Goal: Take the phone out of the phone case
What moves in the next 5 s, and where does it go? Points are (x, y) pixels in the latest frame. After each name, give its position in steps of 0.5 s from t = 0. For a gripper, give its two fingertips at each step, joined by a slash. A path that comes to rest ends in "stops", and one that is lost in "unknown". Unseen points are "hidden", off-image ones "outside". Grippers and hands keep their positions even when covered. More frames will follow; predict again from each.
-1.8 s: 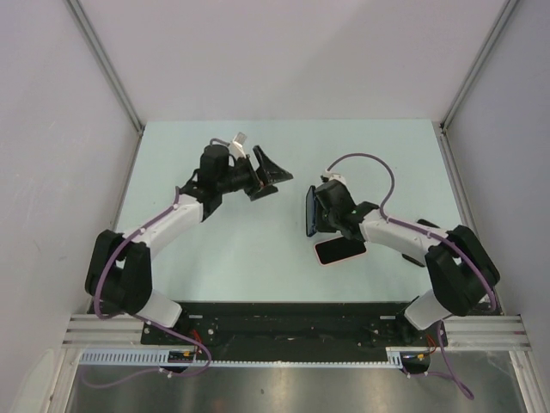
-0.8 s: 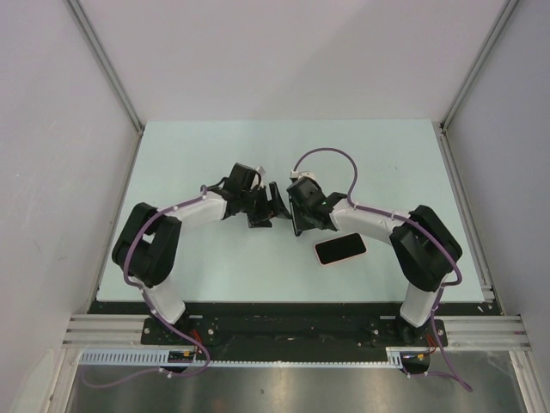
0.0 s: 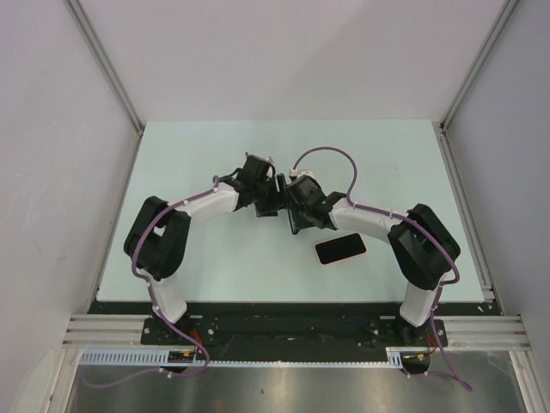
blue phone: (291, 214) (290, 214) (284, 216) (277, 217) stops
black phone case: (295, 214) (294, 214) (293, 214) (292, 214) (311, 206) (345, 192) (378, 178) (389, 173) stops
robot's left gripper: (278, 214)/(295, 208) (276, 213)/(292, 208) (278, 211)/(291, 208) (269, 221)/(283, 217) (270, 222)/(284, 218) (260, 218)/(274, 211) (263, 211)/(276, 205) (262, 212)/(278, 205) (290, 230)/(313, 229) (305, 235)/(326, 233) (314, 237)/(334, 233)
robot's right gripper: (297, 223)/(299, 223) (296, 223)/(298, 223) (295, 222)/(298, 222) (292, 222)/(294, 222) (292, 222)/(295, 221) (317, 211)/(319, 211) (374, 169)/(376, 170) (388, 171)/(407, 189) (360, 218)/(384, 232) (348, 244)/(366, 261) (336, 227)/(350, 244)

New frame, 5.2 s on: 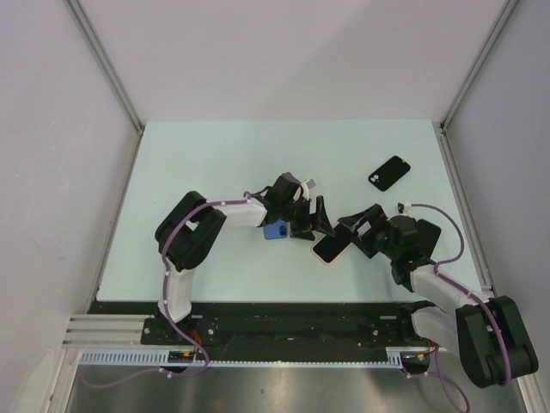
pink phone case: (333, 243) (334, 242) (329, 238) (327, 232) (325, 227) (320, 227) (316, 227) (314, 220) (312, 210) stops
phone with black screen: (333, 243) (334, 242) (329, 238) (327, 232) (325, 227) (320, 227) (316, 227) (314, 220) (312, 210) stops
robot's left gripper: (315, 239)/(334, 234) (314, 240)/(333, 236) (315, 240)/(333, 235) (315, 240)/(333, 234) (317, 241)/(331, 237) (318, 239)/(323, 237) (316, 240)/(318, 240) (310, 230)/(312, 230) (312, 225)/(313, 224) stops
robot's right gripper: (340, 219)/(351, 237) (344, 236)/(355, 255) (333, 227)/(340, 245) (330, 211)/(333, 227) (323, 215)/(325, 234) (324, 215)/(325, 234) (326, 215)/(326, 234) (332, 202)/(338, 217) (329, 205)/(339, 219) (318, 198)/(321, 205) (317, 194)/(319, 205)

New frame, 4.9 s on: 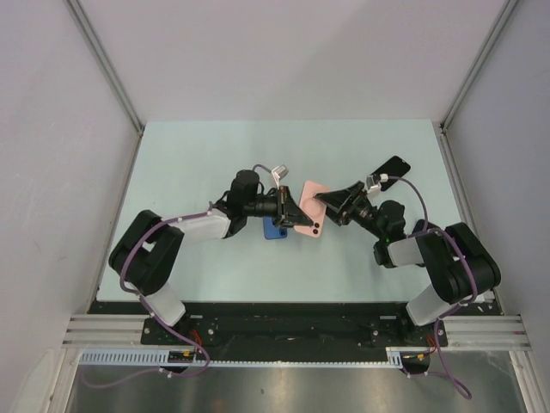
pink phone case: (313, 208) (297, 208) (303, 207) (305, 198) (306, 196) (306, 198) (316, 202) (331, 209) (335, 209) stops
phone with black screen: (313, 208) (297, 208) (303, 207) (305, 198) (306, 196) (306, 198) (316, 202) (331, 209) (335, 209) stops
robot's left gripper: (312, 223)/(313, 222) (296, 224)/(298, 223) (302, 221)/(304, 221) (306, 211)/(306, 210) (306, 211)/(306, 210) (304, 212)/(306, 210) (278, 208)/(300, 207) (295, 212)/(319, 224) (315, 213)/(337, 233) (315, 215)/(334, 232) (320, 216)/(325, 221)
robot's right gripper: (317, 194)/(319, 203) (317, 182)/(330, 193) (314, 190)/(328, 200) (317, 185)/(319, 190) (314, 184)/(314, 186) (311, 186)/(311, 187) (324, 188)/(325, 189) (338, 200)/(339, 201) stops

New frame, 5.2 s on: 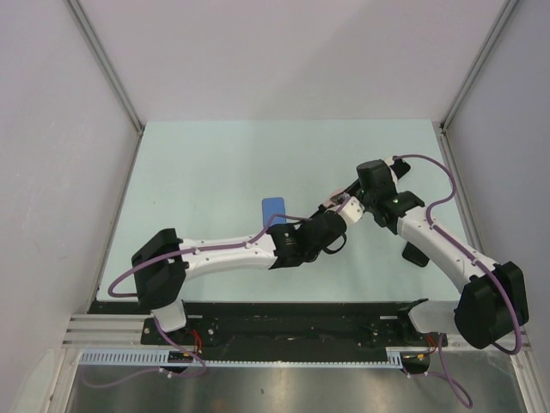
pink phone case: (336, 206) (330, 205) (301, 215) (295, 199) (294, 195) stops
phone with black screen: (336, 206) (330, 205) (301, 215) (295, 199) (294, 195) stops
robot's left gripper: (322, 217)/(322, 217) (317, 225)/(317, 226) (290, 218)/(291, 218) (281, 205)/(282, 205) (278, 202)/(279, 201) stops
robot's right gripper: (334, 200)/(335, 201) (331, 186)/(348, 204) (329, 184)/(346, 196) (319, 185)/(321, 189) (323, 181)/(322, 185) (327, 180)/(327, 185) (318, 184)/(317, 187) (324, 177)/(321, 183) (326, 174)/(324, 181) (324, 174)/(321, 181) (309, 177)/(308, 177)

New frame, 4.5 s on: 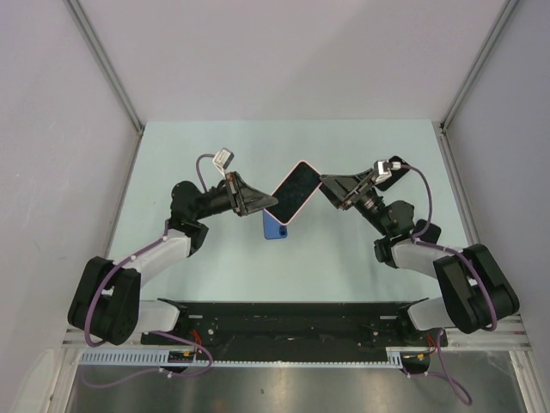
pink phone case: (294, 192) (291, 193) (287, 197) (285, 199) (284, 200) (283, 197) (279, 191) (276, 186) (273, 183) (272, 175) (270, 169)
phone with black screen: (294, 192) (291, 193) (287, 197) (285, 199) (284, 200) (283, 197) (279, 191) (276, 186) (273, 183) (271, 175) (269, 169)
robot's left gripper: (277, 199)/(277, 199) (277, 199)/(277, 199) (280, 202)/(279, 200) (286, 207)/(286, 207) (286, 206)/(286, 205) (286, 205)/(285, 205) (281, 199)/(281, 199) (277, 194)/(277, 193) (275, 191)/(275, 191) (274, 183)/(273, 183) (271, 178)/(270, 178)
robot's right gripper: (321, 175)/(318, 181) (308, 177)/(308, 177) (303, 180)/(303, 180) (298, 180)/(298, 181) (306, 174)/(304, 177) (305, 175)/(305, 175) (300, 166)/(300, 167) (295, 158)/(295, 158) (295, 155)/(294, 155) (292, 146)/(292, 146) (287, 145)/(287, 145)

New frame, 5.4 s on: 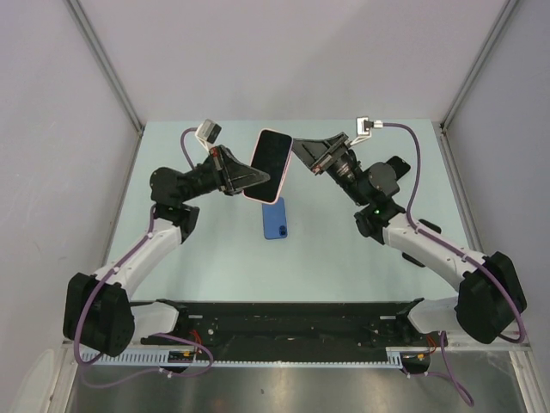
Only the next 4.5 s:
pink phone case: (268, 166) (268, 169) (273, 181) (284, 197) (308, 204) (330, 209) (329, 215) (329, 221) stops
phone with black screen: (267, 166) (268, 169) (273, 181) (283, 197) (305, 203) (326, 208) (325, 215) (325, 221) stops
robot's left gripper: (271, 175)/(270, 174) (271, 178)/(271, 178) (275, 190)/(275, 189) (283, 197)/(283, 189) (270, 182)/(281, 178) (268, 194)/(282, 189) (267, 197)/(282, 192) (286, 217)/(302, 209) (294, 218)/(309, 209) (296, 222)/(311, 211)
robot's right gripper: (283, 145)/(284, 145) (272, 160)/(274, 160) (276, 179)/(275, 180) (286, 197)/(286, 198) (315, 206)/(317, 207) (333, 209)/(335, 209) (327, 214)/(331, 214) stops

